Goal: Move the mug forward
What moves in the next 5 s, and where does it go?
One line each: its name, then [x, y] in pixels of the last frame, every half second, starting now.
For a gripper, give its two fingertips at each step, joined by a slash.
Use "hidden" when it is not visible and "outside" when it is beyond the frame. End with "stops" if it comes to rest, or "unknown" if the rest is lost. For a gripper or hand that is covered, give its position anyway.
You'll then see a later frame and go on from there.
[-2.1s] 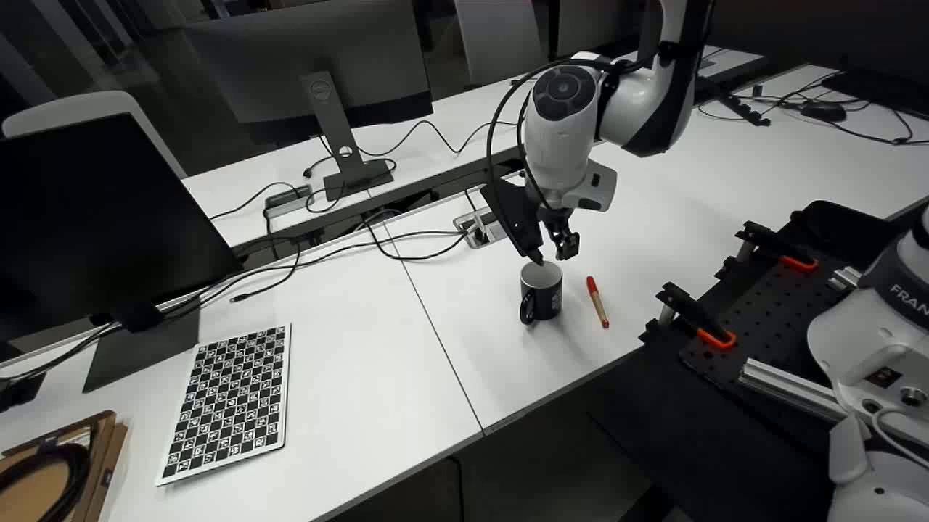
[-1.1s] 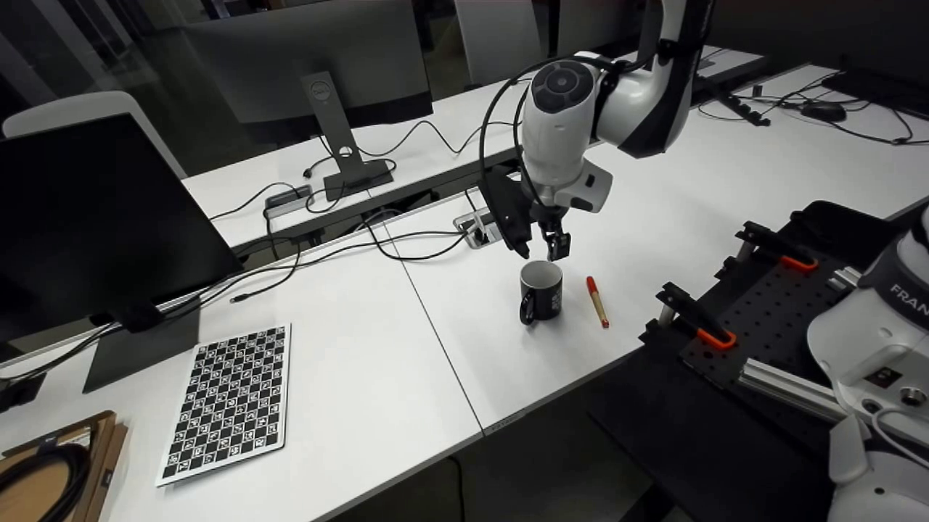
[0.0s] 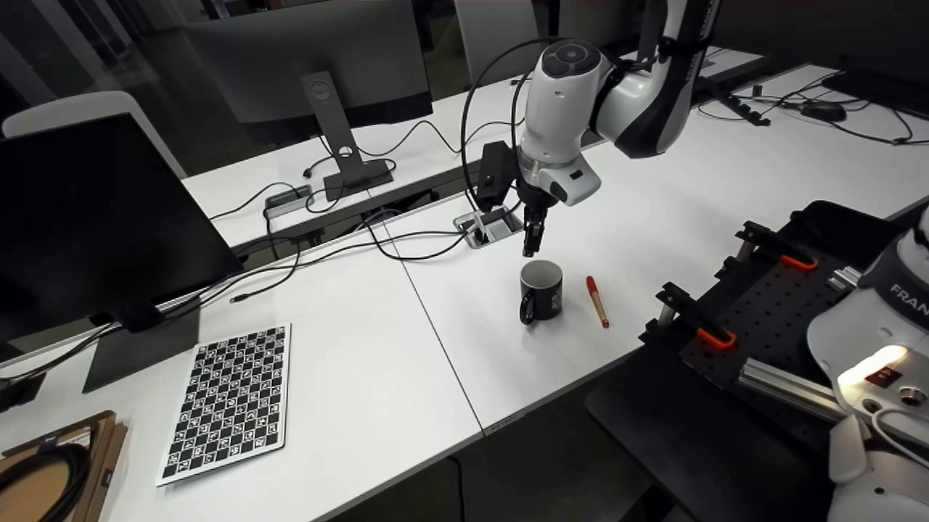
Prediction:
black mug: [541, 291] [541, 291] [541, 291] [541, 291] [541, 291] [536, 287] [532, 278] [549, 245] [575, 227] [587, 219] [592, 214]
gripper: [527, 256]/[528, 223] [532, 270]/[540, 239] [534, 274]/[548, 247] [532, 278]/[549, 255] [535, 277]/[543, 268] [538, 273]/[540, 270] [541, 262]/[543, 260] [559, 227]/[561, 225] [587, 210]/[589, 208] [600, 204]/[602, 202] [606, 198]/[610, 196]

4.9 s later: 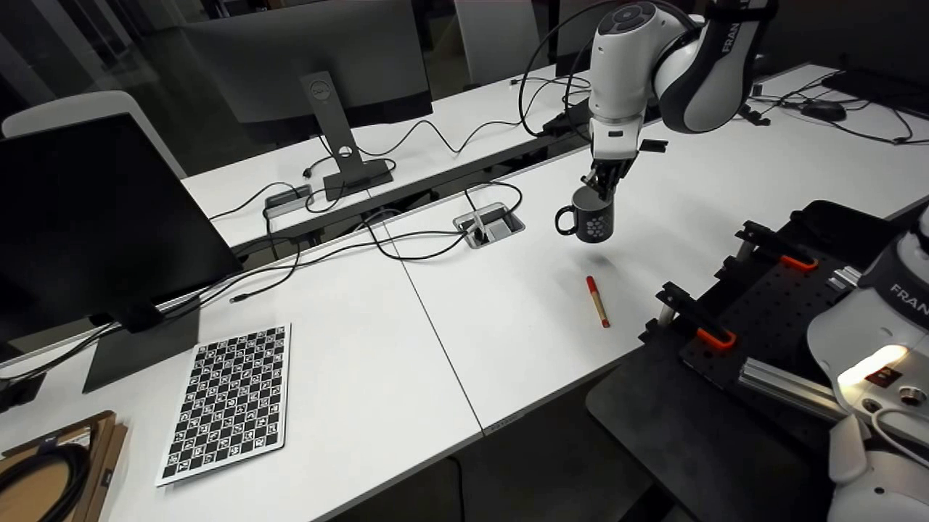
black mug: [591, 215] [594, 212] [592, 216] [576, 203] [561, 191] [555, 190] [558, 191] [560, 195] [560, 201] stops
gripper: [604, 200]/[607, 198] [608, 197]/[611, 196] [607, 202]/[610, 200] [591, 191]/[595, 190] [576, 183]/[579, 183] [573, 182]/[576, 182] [575, 183]/[579, 183] [577, 187]/[580, 186] [577, 194]/[580, 194] [576, 199]/[579, 198] [566, 194]/[585, 192]

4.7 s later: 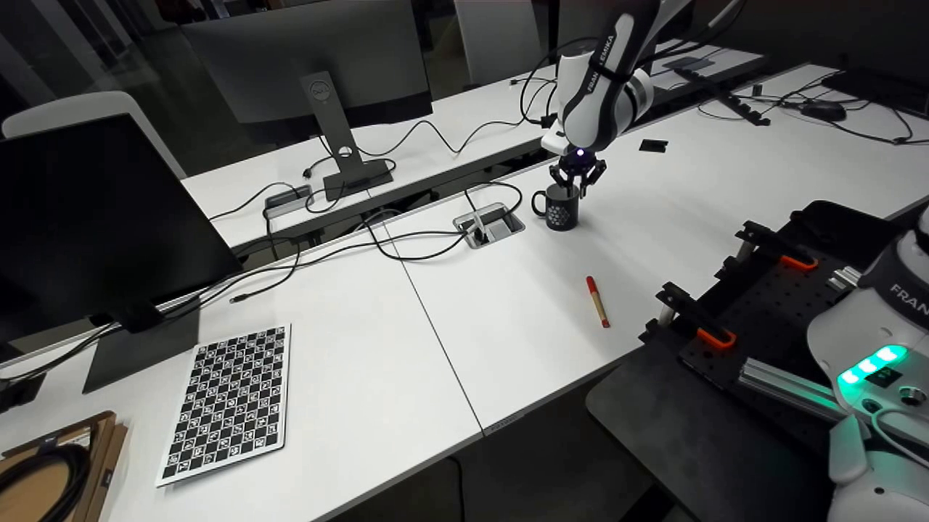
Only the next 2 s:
gripper: [573, 199]/[582, 198] [561, 186]/[589, 183] [562, 164]/[598, 158] [562, 163]/[595, 146] [558, 163]/[586, 141]

